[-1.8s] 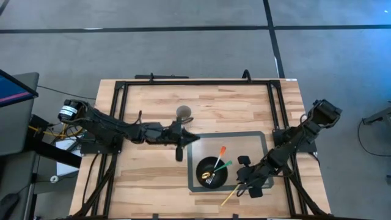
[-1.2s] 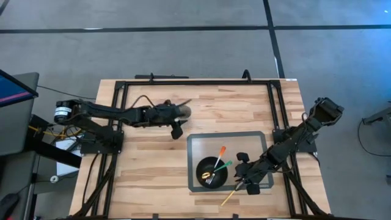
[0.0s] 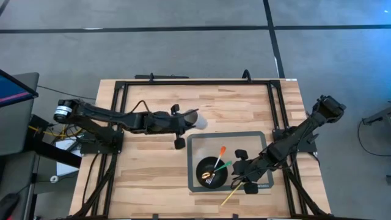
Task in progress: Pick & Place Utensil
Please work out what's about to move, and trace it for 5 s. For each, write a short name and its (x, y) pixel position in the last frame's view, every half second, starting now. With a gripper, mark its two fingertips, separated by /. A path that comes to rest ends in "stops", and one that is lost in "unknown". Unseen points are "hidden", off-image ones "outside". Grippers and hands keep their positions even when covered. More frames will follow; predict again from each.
translucent plastic cup: (196, 120) (223, 125) (226, 133) (229, 140) (232, 143) (236, 144) stops
wooden chopstick: (238, 185) (238, 185) (238, 185) (238, 185) (238, 185) (238, 185) (238, 185) (238, 185) (239, 187) (240, 187) (241, 172)
robot's left gripper: (195, 125)/(195, 126) (220, 131)/(220, 131) (232, 142)/(232, 143) (228, 147)/(228, 148) (229, 146)/(228, 149) (234, 144)/(232, 150) (220, 132)/(219, 139) (188, 126)/(188, 133) (182, 132)/(181, 139) stops
robot's right gripper: (233, 179)/(232, 175) (250, 162)/(250, 158) (255, 157)/(255, 154) (253, 159)/(253, 156) (252, 162)/(252, 158) (249, 162)/(249, 159) (243, 173)/(243, 170) (234, 197)/(232, 191) (231, 194)/(230, 191) (231, 196)/(231, 196) (231, 189)/(231, 188)

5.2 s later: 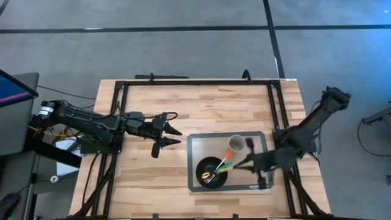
wooden chopstick: (241, 166) (238, 149) (231, 141) (227, 142) stops
robot's left gripper: (182, 135)/(181, 141) (182, 134)/(181, 141) (182, 134)/(181, 141) (182, 134)/(181, 141) (182, 134)/(181, 141) (163, 119)/(163, 126) (148, 116)/(148, 123) (148, 118)/(149, 125) (152, 122)/(152, 128) (154, 124)/(154, 130) (155, 125)/(156, 131)
robot's right gripper: (233, 170)/(233, 170) (238, 149)/(238, 149) (228, 140)/(228, 140) (229, 141)/(229, 135) (237, 125)/(239, 117) (243, 120)/(244, 114) (242, 131)/(241, 127) (241, 128)/(241, 125) (242, 124)/(242, 121) stops

